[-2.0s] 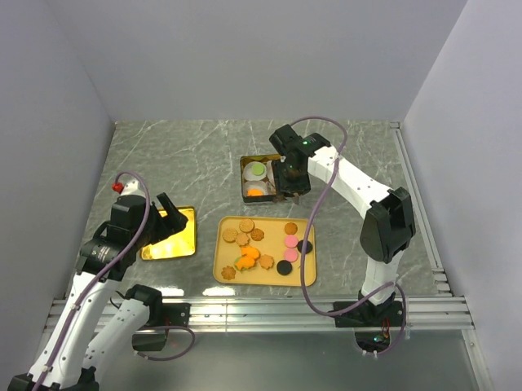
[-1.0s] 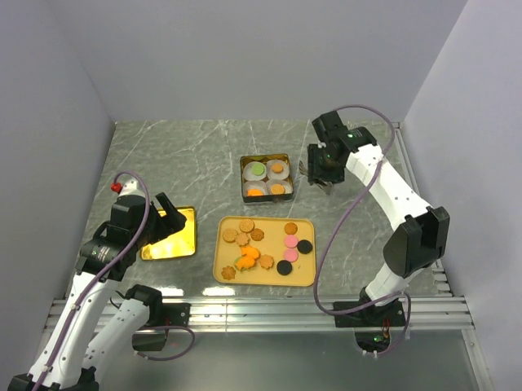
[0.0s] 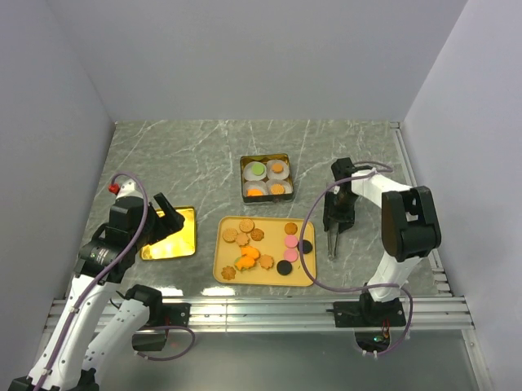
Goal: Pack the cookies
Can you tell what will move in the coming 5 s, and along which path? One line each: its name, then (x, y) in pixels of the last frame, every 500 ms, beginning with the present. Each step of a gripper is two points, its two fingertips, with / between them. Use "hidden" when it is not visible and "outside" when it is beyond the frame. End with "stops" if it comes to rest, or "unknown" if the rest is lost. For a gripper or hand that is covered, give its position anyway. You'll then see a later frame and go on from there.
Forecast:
snowman tin lid with gold inside: (169, 233) (169, 233) (169, 233) (169, 233) (169, 233) (169, 234) (170, 223) (183, 160) (212, 117) (225, 114) (228, 120)
robot's left gripper: (159, 229)/(183, 217) (159, 229)/(182, 216) (160, 229)/(184, 217) (172, 230)/(194, 220) (178, 234)/(198, 228) (190, 236)/(199, 234) (194, 230)/(194, 230) (203, 158)/(203, 158) (217, 120)/(217, 120) (210, 125)/(210, 125) (204, 134)/(203, 134)
robot's right gripper: (326, 229)/(339, 232) (323, 228)/(346, 232) (327, 193)/(354, 199) (302, 225)/(329, 228) (306, 228)/(334, 230) (305, 229)/(332, 230) (304, 229)/(331, 228) (289, 206)/(316, 207) (275, 145)/(284, 155) (278, 120)/(272, 130) (268, 113)/(259, 120)

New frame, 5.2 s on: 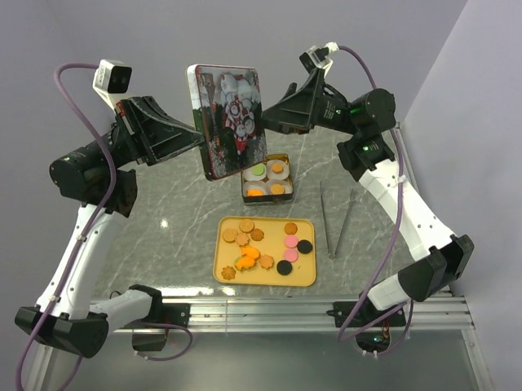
snowman tin lid with gold inside: (228, 121) (232, 125) (248, 125) (273, 133) (288, 135) (281, 148) (273, 157) (263, 158) (258, 168) (260, 167) (263, 166)
robot's left gripper: (203, 134)/(202, 134) (196, 141)/(196, 141) (213, 144)/(209, 144) (227, 145)/(221, 140) (224, 157)/(224, 146) (218, 166)/(229, 155) (216, 173)/(230, 161) (225, 180)/(239, 170) (230, 179)/(243, 171) (232, 181)/(243, 173) (239, 180)/(248, 172)
robot's right gripper: (261, 114)/(250, 119) (261, 119)/(257, 121) (271, 123)/(271, 123) (280, 131)/(280, 132) (296, 131)/(297, 132) (294, 144)/(295, 145) (278, 149)/(279, 150) (266, 151)/(266, 152) (259, 163)/(260, 164) (262, 160)/(262, 161) (265, 159)/(266, 160)

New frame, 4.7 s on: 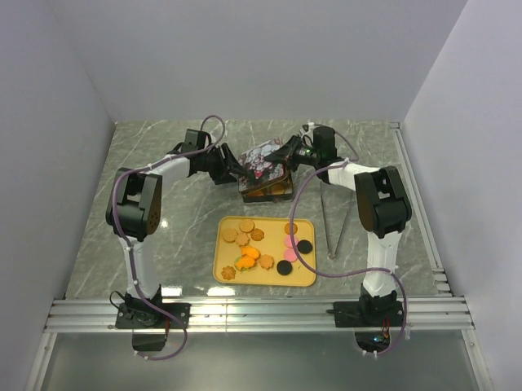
snowman tin lid with gold inside: (263, 166) (264, 166) (268, 169) (271, 173) (271, 173) (274, 173) stops
robot's left gripper: (236, 180)/(246, 173) (240, 180)/(248, 173) (243, 181)/(250, 176) (244, 182)/(250, 177) (245, 184)/(251, 179) (247, 181)/(255, 178) (247, 179)/(257, 176) (248, 176)/(260, 175) stops
robot's right gripper: (264, 159)/(265, 160) (268, 159)/(268, 160) (271, 165)/(278, 175) (281, 166)/(291, 176) (300, 167)/(310, 176) (298, 158)/(307, 166) (281, 152)/(286, 156) (276, 153)/(280, 156) (277, 177)/(279, 179) (279, 179)/(280, 181) (281, 175)/(284, 178)

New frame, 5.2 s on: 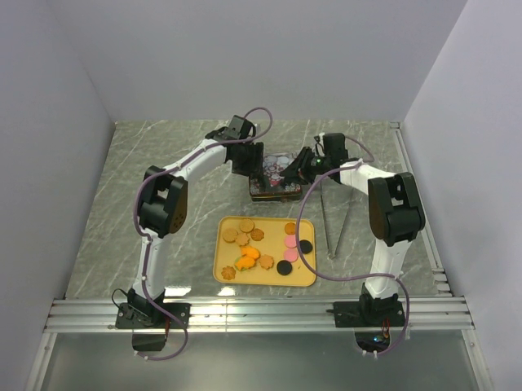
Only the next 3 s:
robot's left gripper: (249, 175)/(263, 175) (231, 162)/(246, 160) (219, 178)/(233, 174) (197, 181)/(214, 178) (156, 168)/(186, 160) (157, 166)/(186, 157) (150, 174)/(179, 163)
robot's right gripper: (281, 174)/(285, 178) (281, 167)/(285, 171) (282, 158)/(287, 161) (267, 160)/(275, 161) (269, 161)/(279, 160) (269, 158)/(284, 156) (268, 163)/(283, 159)

